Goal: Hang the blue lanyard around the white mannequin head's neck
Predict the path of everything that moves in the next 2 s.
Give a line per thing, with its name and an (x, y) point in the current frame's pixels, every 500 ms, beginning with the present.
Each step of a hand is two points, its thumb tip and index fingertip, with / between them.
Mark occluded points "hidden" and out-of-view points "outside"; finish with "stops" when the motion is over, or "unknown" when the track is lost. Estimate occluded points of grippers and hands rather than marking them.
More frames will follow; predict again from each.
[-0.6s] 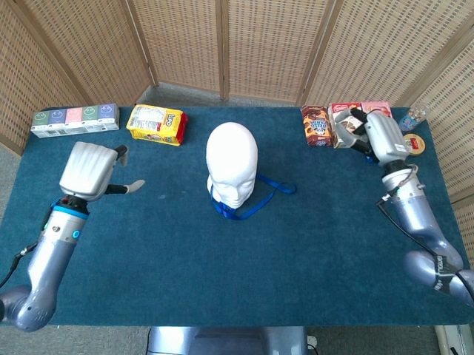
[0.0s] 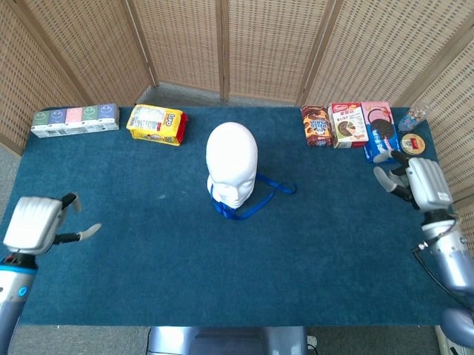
left robot hand: (101, 225)/(78, 212) (70, 253)/(49, 240) (60, 276)/(38, 263) (53, 285)/(31, 272) (51, 287)/(29, 274)
right robot hand: (376, 168)/(374, 160) (407, 201)/(407, 194) (424, 238)/(431, 231) (420, 259)/(433, 251) (417, 263)/(429, 255)

